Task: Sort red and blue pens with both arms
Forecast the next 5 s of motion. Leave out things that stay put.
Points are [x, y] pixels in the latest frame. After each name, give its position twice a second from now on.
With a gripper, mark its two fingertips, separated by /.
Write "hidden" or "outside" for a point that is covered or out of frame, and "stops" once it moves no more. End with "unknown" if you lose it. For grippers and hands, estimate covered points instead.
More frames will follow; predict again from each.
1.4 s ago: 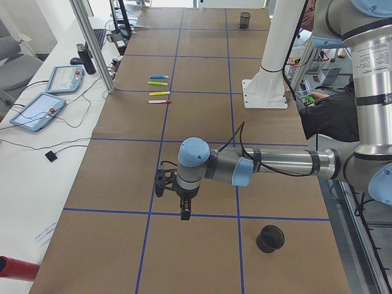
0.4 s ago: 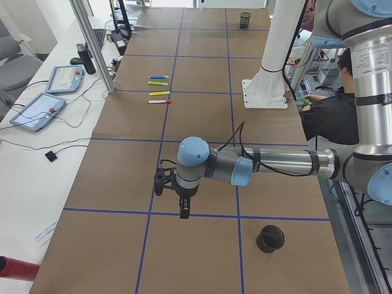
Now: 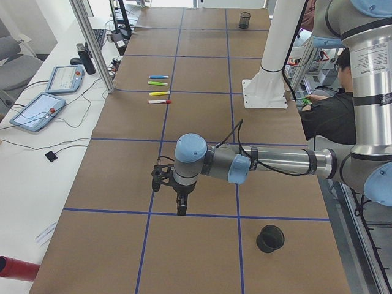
robot's left gripper: [179, 212]/[180, 190] [159, 173]/[166, 156] [138, 142]/[147, 128] [135, 120]/[142, 109] [149, 102]/[152, 92] [156, 101]/[159, 92] [159, 103]/[162, 95] [162, 103]/[164, 97] [163, 104]/[164, 99] stops
robot's right gripper: [203, 7]/[206, 3] [196, 7]/[198, 4] [184, 18]/[185, 14] [178, 28]/[179, 23] [175, 34]/[177, 30] stops

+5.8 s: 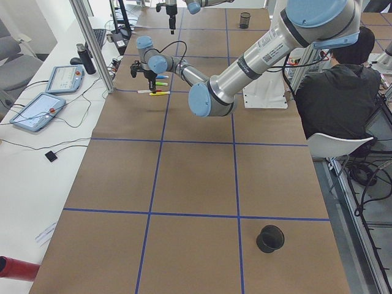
white pen with red cap: [149, 91] [146, 98] [142, 105] [139, 109] [139, 109] stops
robot's left gripper: [154, 94]/[154, 92] [147, 105]/[147, 103] [145, 112]/[145, 110] stops
robot's right gripper: [173, 37]/[174, 33] [163, 52]/[164, 46] [160, 71]/[161, 64] [161, 77]/[163, 70] [162, 79]/[164, 73] [163, 80]/[164, 75] [164, 81]/[165, 76] [164, 81]/[165, 76] [164, 81]/[165, 77] [164, 80]/[165, 78] [161, 78]/[162, 76]

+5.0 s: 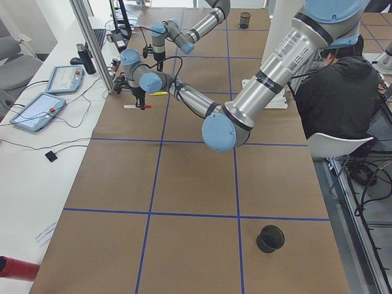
white pen with red cap: [137, 107] [145, 121] [153, 135] [170, 159] [201, 200] hidden hidden hidden hidden hidden hidden
blue pen: [157, 72] [163, 56] [169, 40] [178, 26] [191, 16] [196, 15] [200, 14] [202, 13] [203, 12] [205, 11] [206, 10]
robot's left gripper: [143, 110]/[144, 107] [145, 117]/[145, 115] [154, 136]/[154, 134] [182, 171]/[182, 168] [226, 215]/[225, 211] [266, 228]/[264, 224] [272, 212]/[268, 210] [273, 215]/[269, 213] [279, 217]/[275, 215] [284, 218]/[277, 215] [278, 222]/[257, 210]
robot's right gripper: [161, 78]/[161, 76] [161, 61]/[162, 59] [174, 40]/[174, 38] [188, 27]/[188, 26] [203, 17]/[202, 16] [209, 16]/[209, 15] [209, 17]/[209, 16] [209, 17]/[209, 15] [209, 16]/[208, 15] [209, 16]/[209, 15] [213, 14]/[213, 13]

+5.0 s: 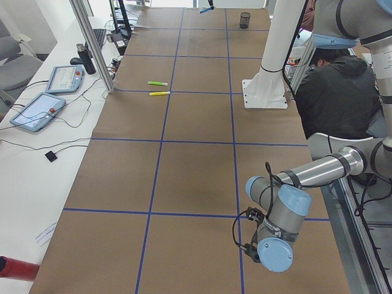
blue pen: [206, 10] [216, 8] [227, 6] [236, 4] [241, 4] [245, 3] [246, 4] [246, 7] [245, 19] stops
robot's left gripper: [278, 222]/[256, 210] [239, 214]/[221, 197] [204, 199]/[190, 177] [188, 187]/[177, 165] [185, 186]/[175, 163] [185, 181]/[175, 158] [185, 178]/[175, 155] [185, 173]/[174, 150] [184, 171]/[173, 148] [183, 169]/[172, 147] [180, 175]/[172, 153]
robot's right gripper: [213, 14]/[213, 13] [224, 12]/[224, 11] [235, 9]/[235, 9] [243, 6]/[243, 6] [248, 4]/[248, 4] [251, 4]/[251, 3] [252, 5]/[252, 5] [251, 6]/[251, 6] [247, 7]/[249, 4] [235, 6]/[237, 2] [215, 6]/[217, 1]

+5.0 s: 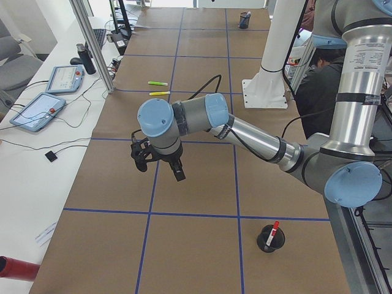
robot's left gripper: [180, 175]/[172, 153] [165, 185]/[164, 164] [160, 186]/[162, 167] [155, 209]/[159, 189] [159, 214]/[163, 193] [171, 210]/[174, 188] [181, 217]/[184, 195] stops
robot's right gripper: [215, 6]/[217, 1] [196, 7]/[197, 2] [188, 12]/[190, 7] [189, 12]/[190, 7] [194, 12]/[196, 7] stops

